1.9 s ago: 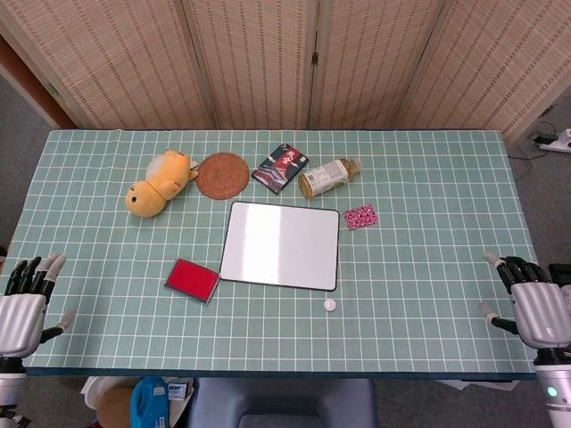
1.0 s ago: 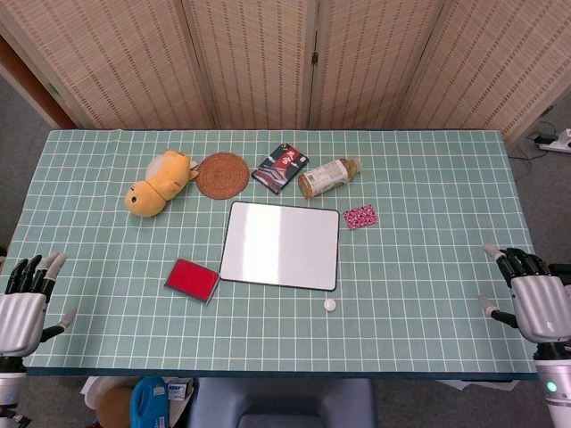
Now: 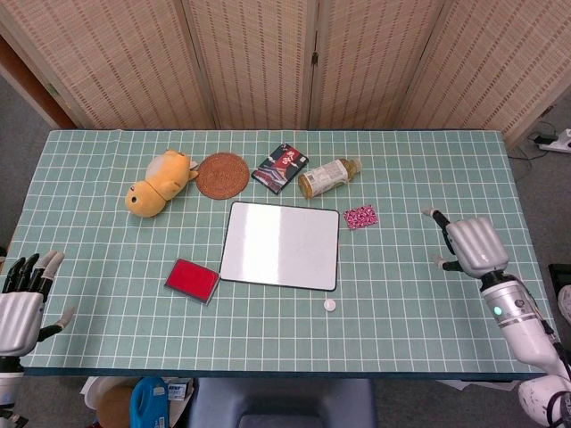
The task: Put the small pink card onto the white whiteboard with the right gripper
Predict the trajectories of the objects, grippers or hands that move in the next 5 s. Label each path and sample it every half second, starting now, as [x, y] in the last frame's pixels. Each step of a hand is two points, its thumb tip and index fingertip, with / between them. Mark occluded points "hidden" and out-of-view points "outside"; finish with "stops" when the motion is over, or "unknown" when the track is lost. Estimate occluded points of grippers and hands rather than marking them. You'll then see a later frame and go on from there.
small pink patterned card: [360, 217] [360, 217] [360, 217] [360, 217] [360, 217] [360, 217] [360, 217] [360, 217] [359, 216] [352, 213] [331, 218]
left robot hand: [73, 309]/[62, 253] [69, 309]/[57, 254] [64, 310]/[53, 254] [59, 311]/[45, 256] [54, 312]/[41, 257] stops
right robot hand: [434, 258]/[424, 210] [406, 239]/[393, 198] [387, 228]/[372, 192] [378, 229]/[362, 196] [371, 229]/[354, 198] [368, 229]/[351, 200] [367, 229]/[350, 201] [366, 229]/[349, 203] [364, 229]/[348, 204] [358, 226]/[341, 201] [339, 230]/[320, 205]

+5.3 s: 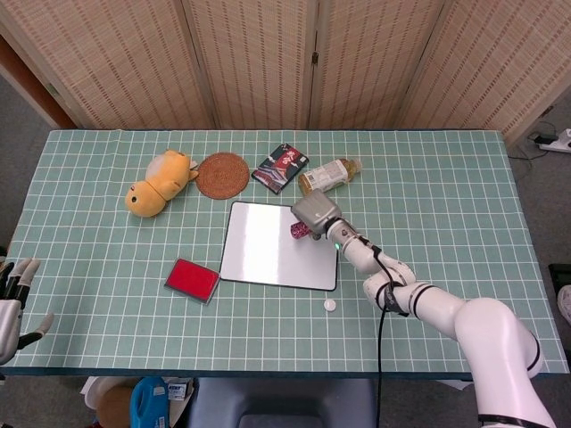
small pink patterned card: [307, 227] [292, 237] stops
left robot hand: [52, 315]/[38, 260] [50, 315]/[36, 260] [52, 314]/[39, 259] [55, 315]/[42, 259] [58, 316]/[46, 259] [61, 316]/[50, 260] [62, 316]/[52, 260] [62, 317]/[52, 260] [62, 317]/[51, 261] [62, 317]/[50, 261] [57, 318]/[45, 262]
right robot hand: [315, 237]/[294, 214] [304, 248]/[276, 220] [300, 262]/[273, 240] [311, 285]/[287, 267] [326, 309]/[305, 296] [329, 310]/[309, 296] [330, 309]/[312, 297] [329, 309]/[311, 298] [325, 304]/[307, 291] [315, 272]/[296, 257] [303, 254]/[284, 238]

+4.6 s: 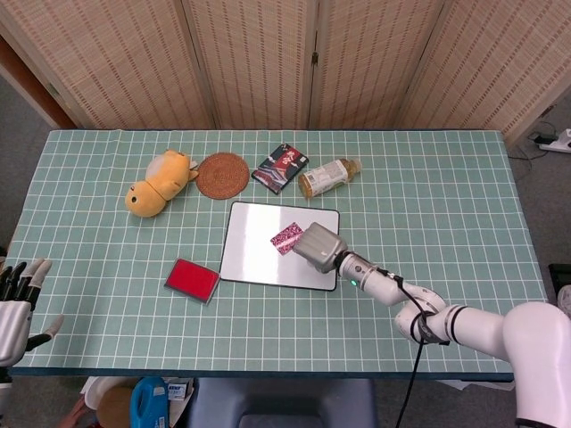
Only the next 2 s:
left robot hand: [62, 317]/[50, 261] [56, 319]/[44, 263] [51, 320]/[38, 264] [52, 319]/[37, 263] [60, 314]/[48, 259]
right robot hand: [312, 264]/[294, 249] [300, 251]/[282, 235] [289, 240]/[271, 224] [294, 240]/[270, 216] [338, 233]/[317, 205]

